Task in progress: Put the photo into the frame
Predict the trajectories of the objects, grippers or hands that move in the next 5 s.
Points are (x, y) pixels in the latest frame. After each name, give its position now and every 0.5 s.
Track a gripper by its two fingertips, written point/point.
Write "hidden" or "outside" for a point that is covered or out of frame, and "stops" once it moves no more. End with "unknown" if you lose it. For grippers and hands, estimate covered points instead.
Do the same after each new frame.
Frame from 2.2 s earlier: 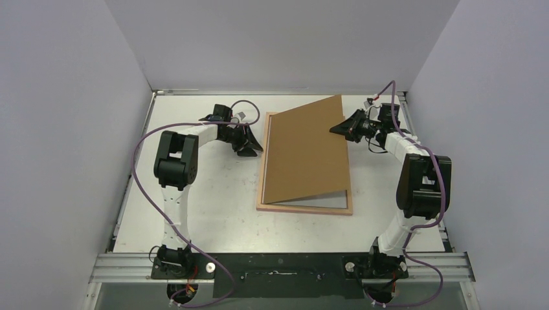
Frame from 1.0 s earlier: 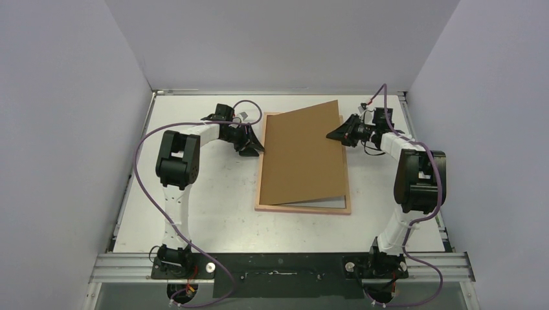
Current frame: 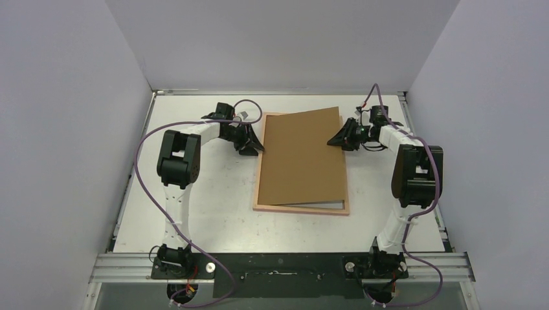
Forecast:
brown backing board: (302, 157) (301, 147) (303, 122) (307, 112) (312, 114) (312, 115) (308, 118) (295, 122) (284, 114) (269, 109) (271, 120)
robot's left gripper: (260, 153)/(264, 150) (253, 146)/(259, 142) (209, 110)/(229, 104) (208, 100)/(230, 105) (253, 109)/(262, 130) (285, 129)/(288, 146) (290, 126)/(291, 129) (291, 117)/(291, 117) (278, 98)/(278, 98) (263, 79)/(263, 79) (258, 93)/(258, 93)
robot's right gripper: (328, 144)/(329, 145) (326, 128)/(326, 128) (334, 107)/(335, 108) (336, 105)/(337, 105) (337, 111)/(337, 111) (337, 112)/(337, 112) (336, 112)/(336, 112) (328, 95)/(328, 114) (331, 64)/(332, 83) (328, 58)/(341, 57) (308, 95)/(319, 81)

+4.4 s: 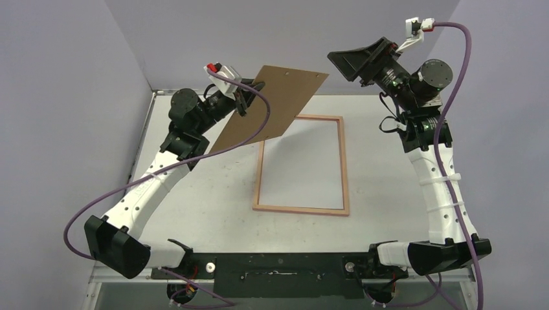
brown backing board: (269, 107) (270, 119) (272, 130) (276, 137) (286, 140) (294, 139) (299, 135) (305, 142) (303, 143) stops
robot's left gripper: (264, 80)/(264, 80) (259, 89)/(259, 89) (254, 100)/(254, 100) (253, 103)/(253, 103) (248, 84)/(252, 99) (204, 75)/(226, 83) (200, 104)/(223, 104) (228, 143)/(240, 137) (250, 153)/(255, 150) (255, 154)/(259, 151) (258, 152)/(261, 150)
robot's right gripper: (331, 54)/(343, 55) (310, 88)/(322, 76) (305, 128)/(312, 113) (309, 133)/(310, 128) (303, 138)/(303, 138) (309, 112)/(309, 112) (323, 115)/(323, 115) (331, 124)/(331, 124) (331, 128)/(331, 128) (330, 129)/(331, 129) (330, 132)/(330, 132)

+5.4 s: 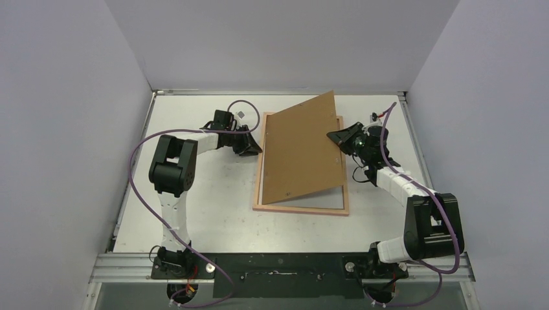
brown backing board: (301, 148) (301, 152) (302, 157) (302, 160) (302, 162) (302, 162) (302, 162) (302, 162) (301, 162) (297, 165) (292, 168)
wooden picture frame: (302, 162) (302, 162) (302, 162) (302, 162) (302, 162) (302, 162) (302, 162) (302, 162) (301, 162) (297, 165) (292, 168)
robot's right gripper: (328, 134)/(328, 135) (328, 142)/(329, 143) (325, 146)/(334, 155) (321, 153)/(333, 163) (327, 152)/(345, 161) (334, 160)/(354, 168) (341, 158)/(351, 162) (344, 159)/(350, 161) (336, 161)/(347, 164) (330, 163)/(346, 168) (329, 171)/(340, 174)

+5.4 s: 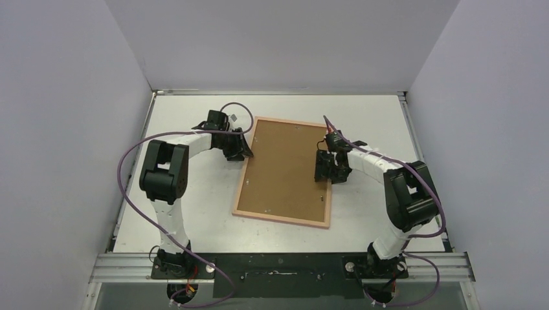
robot's left gripper: (246, 159)/(252, 156) (236, 172)/(248, 168) (237, 174)/(246, 171) (240, 174)/(246, 172) (242, 174)/(247, 172) (243, 174)/(247, 172) (243, 170)/(248, 168) (237, 166)/(245, 163) (226, 179)/(237, 175) (236, 199)/(243, 195) (237, 200)/(241, 198)
robot's right gripper: (316, 180)/(330, 182) (320, 188)/(338, 189) (316, 201)/(332, 200) (318, 199)/(329, 197) (320, 199)/(330, 197) (323, 200)/(330, 198) (325, 200)/(329, 199) (317, 172)/(332, 170) (280, 189)/(288, 186) (262, 211)/(268, 207) (260, 212)/(265, 208)

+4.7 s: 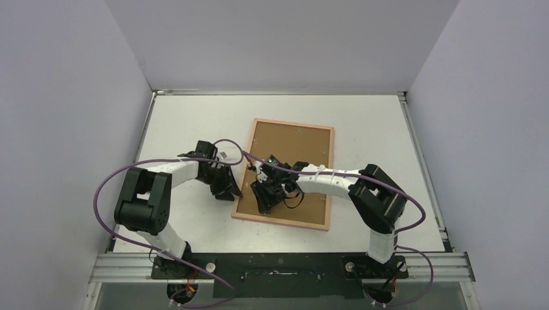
robot's right gripper: (260, 211)/(265, 208) (261, 215)/(266, 211) (262, 217)/(267, 213) (263, 219)/(270, 214) (265, 221)/(270, 218) (260, 220)/(267, 217) (266, 201)/(275, 198) (257, 214)/(265, 210) stops

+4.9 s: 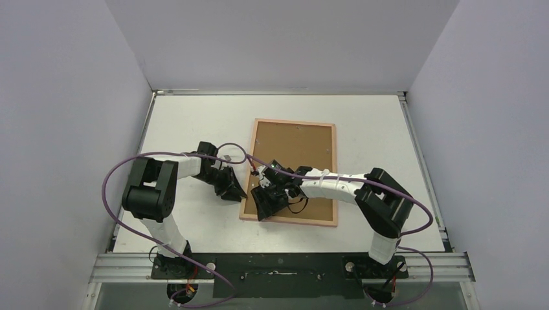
robot's left gripper: (243, 200)/(246, 198) (243, 197)/(247, 194) (246, 195)/(248, 193) (242, 186)/(247, 182) (245, 186)/(247, 184) (245, 186)/(247, 184) (246, 186)/(247, 184) (246, 185)/(247, 184) (246, 185)/(248, 184) (246, 185)/(247, 184) (243, 182)/(246, 180)
robot's right gripper: (260, 219)/(268, 214) (258, 197)/(269, 194) (259, 191)/(267, 191) (252, 174)/(259, 177) (247, 172)/(253, 175) (247, 173)/(253, 176) (250, 175)/(256, 177) (246, 176)/(251, 178) (247, 177)/(252, 179) (245, 177)/(251, 179) (249, 169)/(256, 170)

